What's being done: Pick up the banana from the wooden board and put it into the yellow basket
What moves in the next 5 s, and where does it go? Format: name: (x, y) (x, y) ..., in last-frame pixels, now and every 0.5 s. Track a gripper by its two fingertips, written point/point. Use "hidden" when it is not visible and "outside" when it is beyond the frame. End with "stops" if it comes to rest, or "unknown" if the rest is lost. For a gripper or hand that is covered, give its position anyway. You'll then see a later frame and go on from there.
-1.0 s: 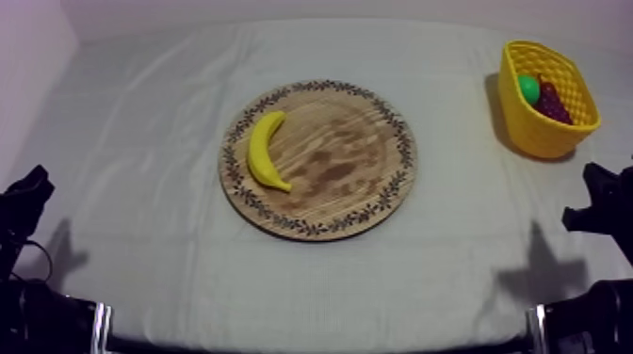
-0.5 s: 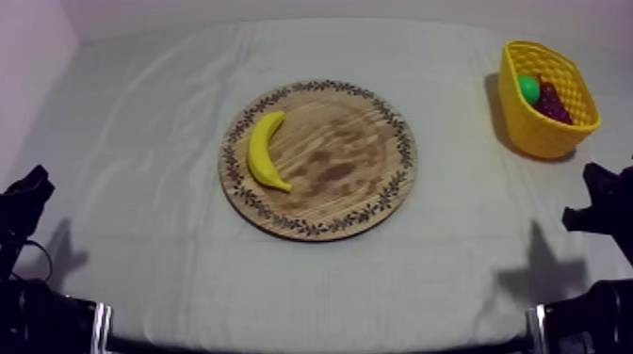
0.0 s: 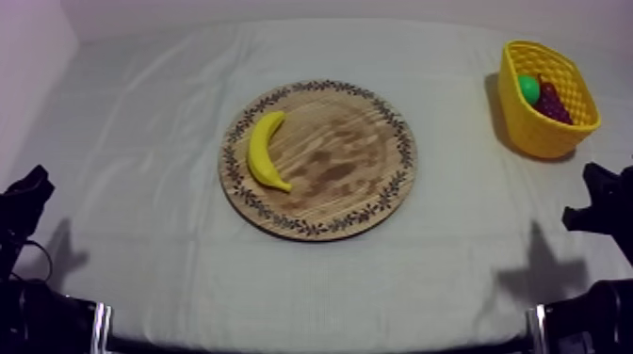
robot's right gripper: (595, 181)/(595, 181) (589, 174)/(590, 174) (615, 86)/(616, 86) outside outside outside (311, 48)/(313, 47) (253, 69)/(325, 48) (242, 112)/(316, 87) (246, 143)/(309, 118) (248, 150)/(300, 129)

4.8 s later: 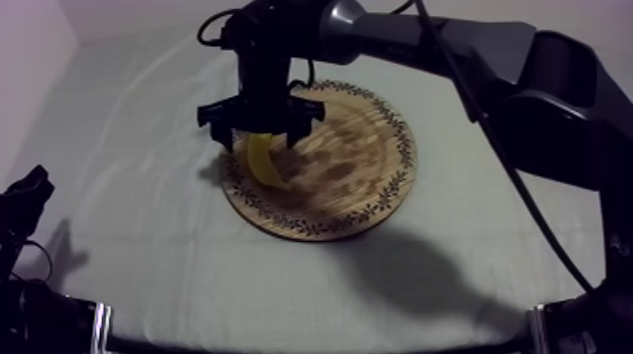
yellow banana: (261, 151) (263, 151) (267, 148) (278, 134) (328, 59) (459, 11) (544, 34) (554, 78) (549, 104) (543, 100) (541, 98)
robot's right gripper: (244, 146)/(301, 123) (258, 150)/(302, 132) (262, 143)/(290, 131) (272, 134)/(296, 124) (316, 56)/(343, 50) outside (546, 13)/(570, 18) (554, 51)/(591, 59) (569, 30)/(608, 39) (602, 23)/(617, 25) (611, 86)/(612, 86)

